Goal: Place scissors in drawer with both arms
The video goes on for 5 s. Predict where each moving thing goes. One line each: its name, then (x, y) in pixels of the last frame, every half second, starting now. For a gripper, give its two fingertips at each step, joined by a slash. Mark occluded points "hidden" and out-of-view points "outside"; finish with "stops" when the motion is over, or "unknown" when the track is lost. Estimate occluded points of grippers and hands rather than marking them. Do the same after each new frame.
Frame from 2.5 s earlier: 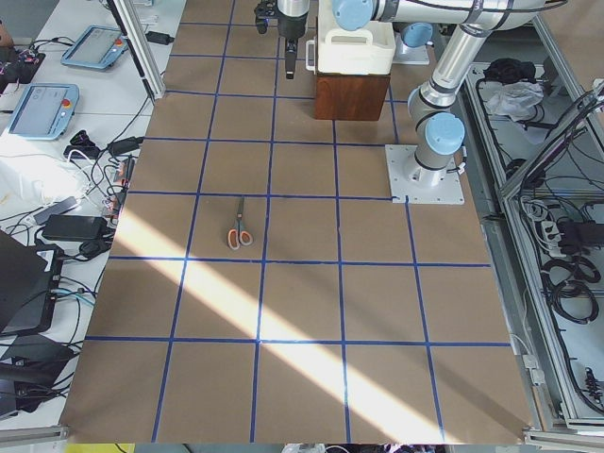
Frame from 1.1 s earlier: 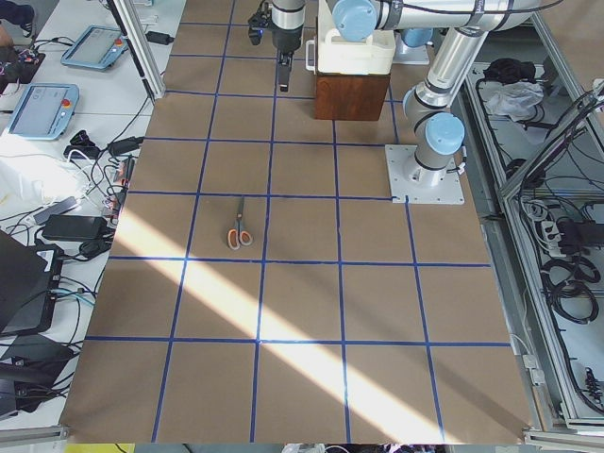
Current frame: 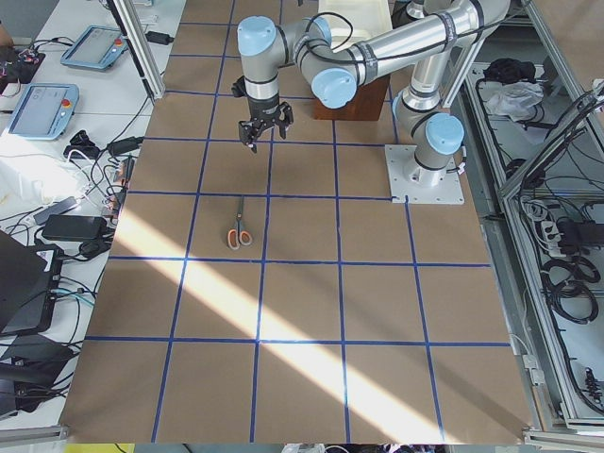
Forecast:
orange-handled scissors: (240, 227) (240, 227) (240, 227) (240, 227) (240, 227) (239, 228) (239, 228) (238, 229) (236, 228) (231, 221) (230, 212)
robot's left gripper: (256, 152)/(282, 139) (249, 181)/(278, 174) (240, 199)/(268, 199) (232, 213)/(259, 214) (229, 217)/(255, 219) (230, 221)/(254, 222) (230, 222)/(253, 224) (230, 225)/(249, 226) (234, 225)/(244, 226) (230, 221)/(240, 222) (226, 205)/(236, 207)
robot's right gripper: (300, 8)/(281, 2) (304, 24)/(282, 26) (304, 43)/(283, 47) (305, 50)/(285, 56) (307, 54)/(288, 60) (308, 55)/(288, 61) (307, 50)/(287, 59) (312, 52)/(293, 62) (313, 54)/(294, 64) stops

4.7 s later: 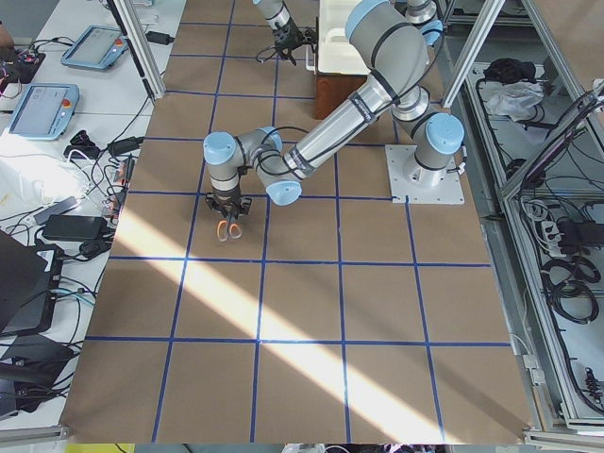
orange-handled scissors: (229, 219) (230, 208) (231, 198) stops
wooden drawer with white handle: (336, 61) (336, 61) (336, 61) (335, 61) (328, 61) (318, 61) (309, 61) (302, 61) (296, 61) stops
robot's left gripper: (227, 216)/(237, 217) (226, 199)/(237, 201) (230, 193)/(240, 194) stops
robot's right gripper: (316, 57)/(297, 66) (314, 58)/(295, 67) (312, 59)/(293, 68) (310, 60)/(294, 68) (304, 61)/(291, 66) (292, 64)/(278, 69) (282, 62)/(268, 67) (273, 64)/(259, 68) (268, 66)/(254, 69) (265, 65)/(249, 68) (264, 64)/(244, 67)

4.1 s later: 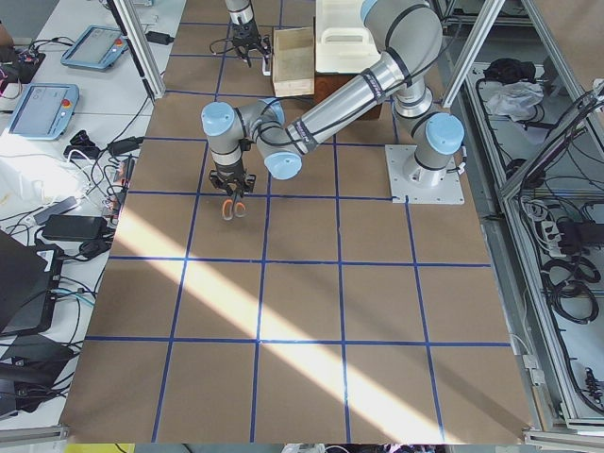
orange-handled scissors: (234, 198) (234, 198) (234, 198) (235, 191) (236, 162) (241, 129) (252, 94) (266, 81) (281, 69) (293, 59) (293, 64)
robot's left gripper: (232, 196)/(243, 197) (233, 196)/(243, 197) (233, 196)/(243, 196) (232, 195)/(243, 196) (232, 174)/(242, 175) (237, 128)/(248, 129) (250, 86)/(260, 88) (270, 60)/(280, 61) (285, 55)/(294, 56) (290, 60)/(299, 61) (290, 65)/(299, 66)
robot's right gripper: (267, 66)/(252, 69) (265, 65)/(247, 68) (263, 63)/(243, 65) (258, 43)/(236, 42) (263, 12)/(244, 5) outside outside outside stops

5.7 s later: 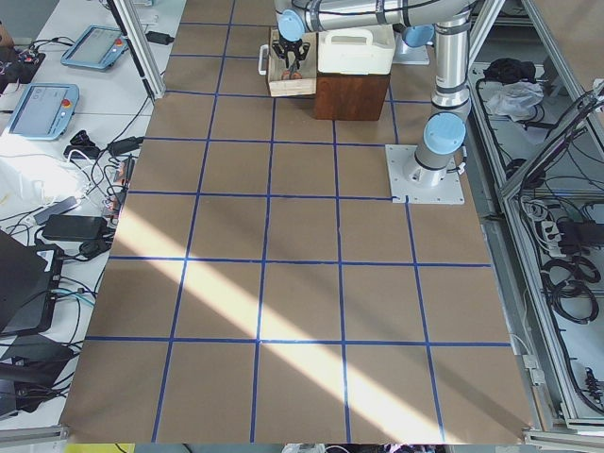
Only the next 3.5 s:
robot's left gripper: (289, 68)/(298, 69) (281, 59)/(303, 61) (275, 47)/(299, 46) (264, 42)/(286, 35) (258, 48)/(270, 31) (264, 69)/(266, 48) (274, 81)/(273, 60) (284, 83)/(282, 63)

